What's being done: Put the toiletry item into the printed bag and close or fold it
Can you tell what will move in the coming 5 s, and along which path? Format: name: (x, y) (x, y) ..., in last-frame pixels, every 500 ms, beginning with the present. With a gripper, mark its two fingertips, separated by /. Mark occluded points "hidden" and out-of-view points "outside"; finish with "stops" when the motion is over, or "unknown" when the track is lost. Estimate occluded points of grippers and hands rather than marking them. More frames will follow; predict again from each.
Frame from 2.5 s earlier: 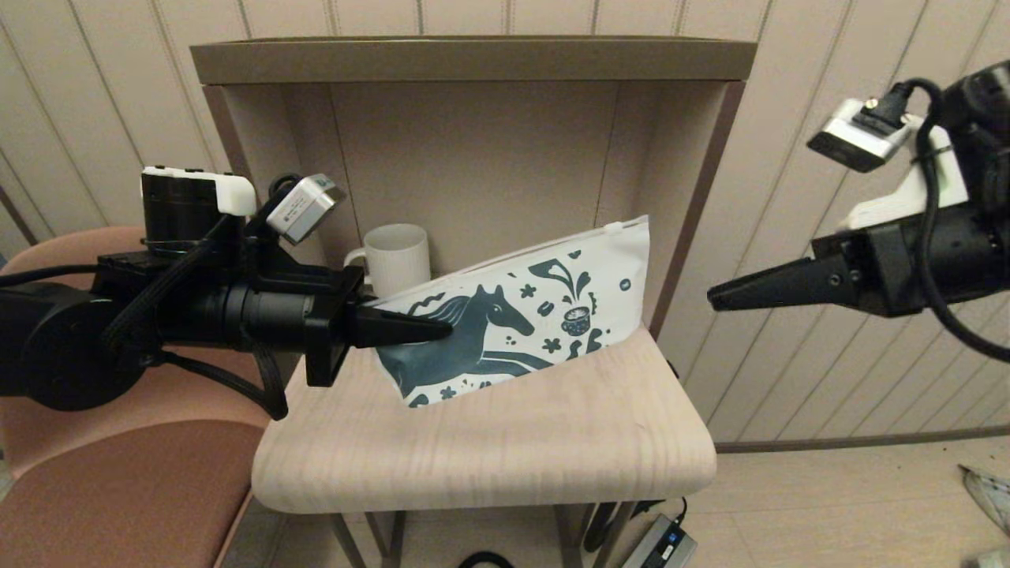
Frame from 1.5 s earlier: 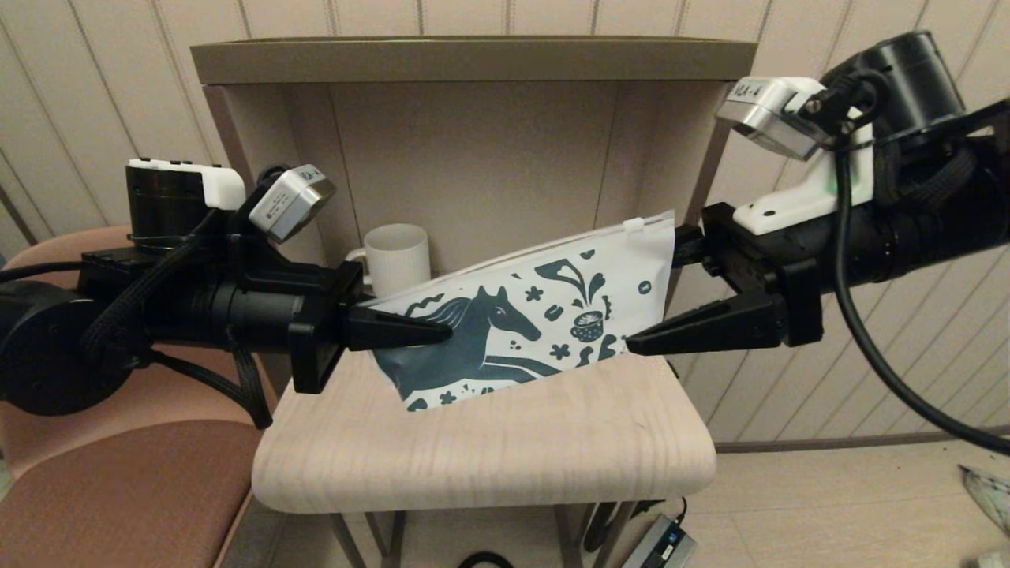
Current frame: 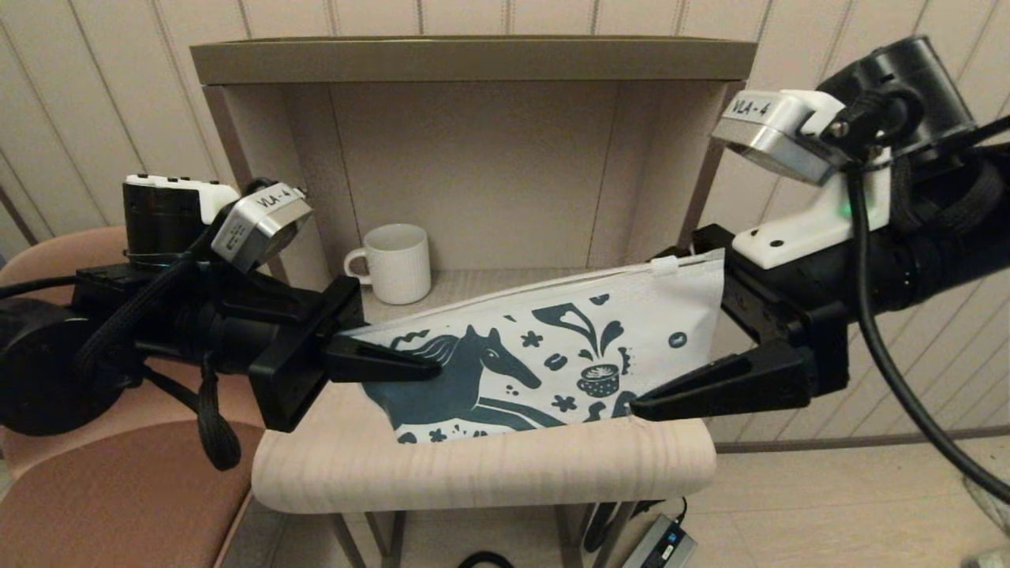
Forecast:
white zip pouch with horse print: (537, 352) (535, 355) (534, 358) (534, 360) (536, 360) (535, 359) (533, 358) (517, 367) (490, 381) (463, 396) (419, 403)
robot's left gripper: (439, 353)/(438, 356) (443, 353)/(442, 356) (443, 359)/(442, 361) (442, 362)/(441, 365) (443, 361)/(442, 364) (444, 361)/(443, 364) (445, 361)/(445, 363) (454, 338)/(440, 380) (452, 305)/(428, 376) (456, 284)/(433, 357) (465, 272)/(449, 339)
robot's right gripper: (635, 411)/(589, 307) (624, 409)/(585, 298) (595, 387)/(574, 285) (595, 406)/(574, 304) (612, 402)/(589, 301) (610, 372)/(598, 325) (603, 350)/(602, 346) (603, 354)/(602, 350) (593, 370)/(593, 366) (549, 381)/(549, 377) (496, 383)/(496, 379)

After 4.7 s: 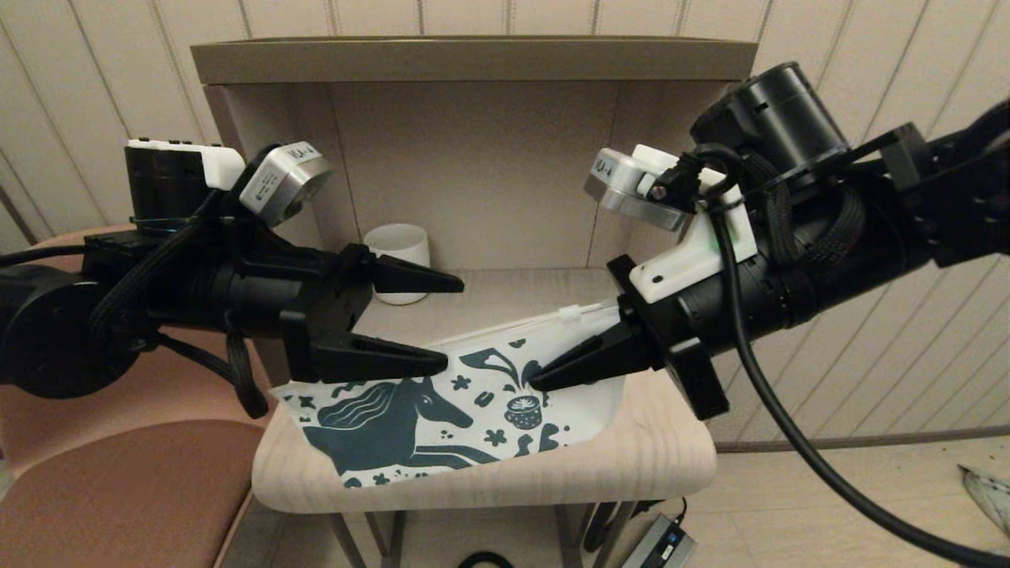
white zip pouch with horse print: (454, 401) (405, 405) (379, 409) (369, 410) (368, 402) (368, 394) (373, 391) (388, 388) (413, 383) (439, 379) (465, 364)
robot's left gripper: (461, 279)/(444, 351) (465, 267)/(448, 332) (468, 259)/(461, 319) (471, 261)/(464, 320) (472, 267)/(463, 329) (472, 266)/(465, 328) (479, 279)/(479, 309) (483, 297)/(483, 299) stops
robot's right gripper: (533, 383)/(533, 379) (480, 389)/(480, 385) (449, 386)/(450, 383) (439, 386)/(440, 383) (441, 380)/(441, 377) (439, 372)/(440, 369) (438, 370)/(439, 367) (441, 369)/(442, 366) (458, 361)/(458, 359) (485, 338)/(485, 336) (507, 320)/(507, 318)

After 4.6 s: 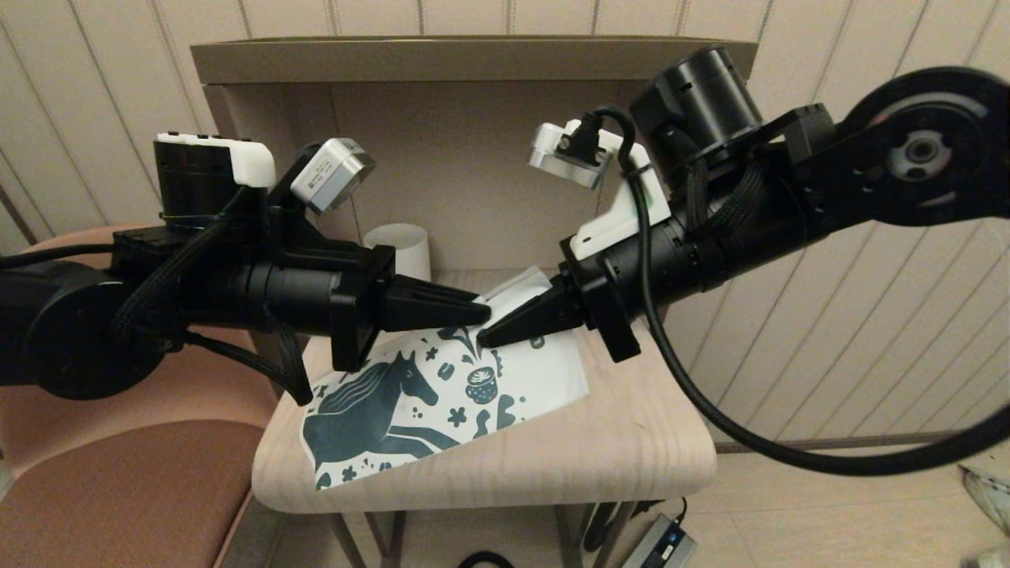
white zip pouch with horse print: (440, 379) (472, 360) (518, 333) (558, 322) (598, 311) (611, 304) (623, 298) (642, 285) (652, 276) (635, 281) (614, 292)
robot's right gripper: (485, 337)/(486, 335) (515, 315)/(516, 313) (559, 284)/(559, 282) (608, 273)/(607, 271) (640, 259)/(639, 257) (657, 246)/(657, 243) (660, 246)/(660, 244) (663, 230)/(662, 228) (680, 218)/(679, 216) (667, 244)/(666, 242) (645, 245)/(645, 243)

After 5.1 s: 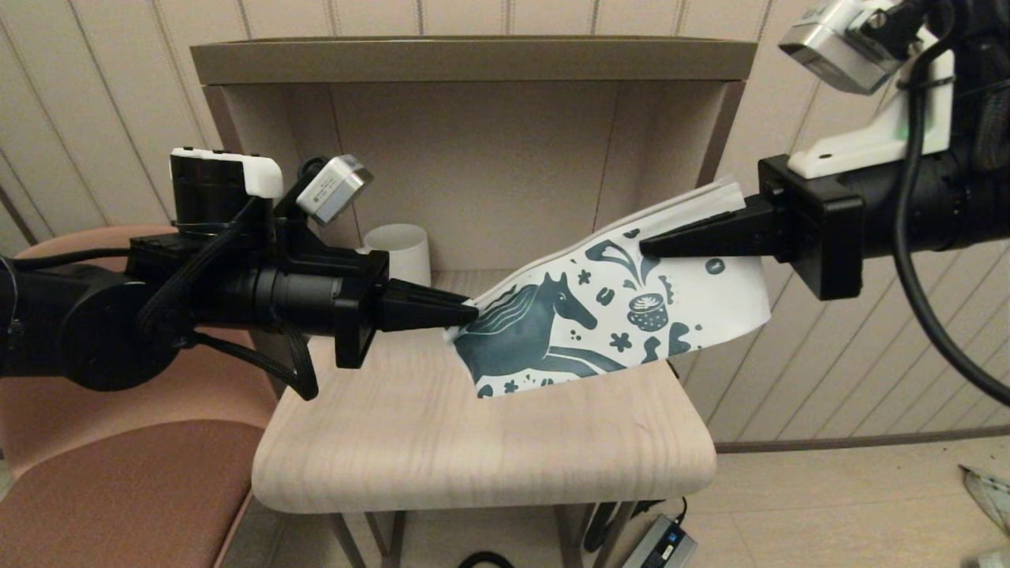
white zip pouch with horse print: (611, 293) (610, 295) (591, 296) (565, 298) (551, 305) (547, 318) (539, 307) (535, 281) (534, 306) (533, 313) (547, 353)
robot's left gripper: (475, 303)/(475, 305) (473, 299)/(474, 322) (446, 265)/(449, 306) (375, 211)/(371, 262) (375, 204)/(372, 263) (379, 210)/(376, 269) (383, 214)/(381, 272) stops
robot's right gripper: (644, 247)/(644, 245) (643, 251)/(643, 249) (633, 262)/(633, 260) (591, 263)/(592, 261) (564, 271)/(566, 269) (562, 302)/(563, 300) (560, 296)/(562, 294) (558, 261)/(560, 259) (555, 290)/(557, 288) (551, 294)/(558, 286) (552, 293)/(587, 261)

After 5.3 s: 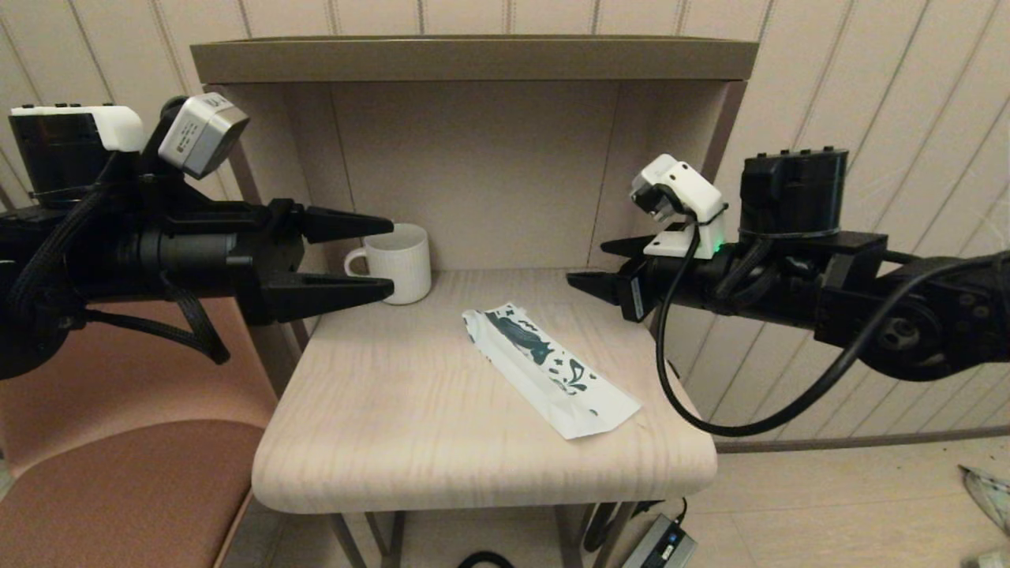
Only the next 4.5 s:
robot's left gripper: (389, 221)/(389, 277) (386, 242)/(385, 265) (259, 263)/(259, 264) outside outside outside outside outside outside outside
robot's right gripper: (570, 279)/(604, 250) (610, 258)/(611, 256) (704, 249)/(706, 247) outside outside outside outside outside outside outside

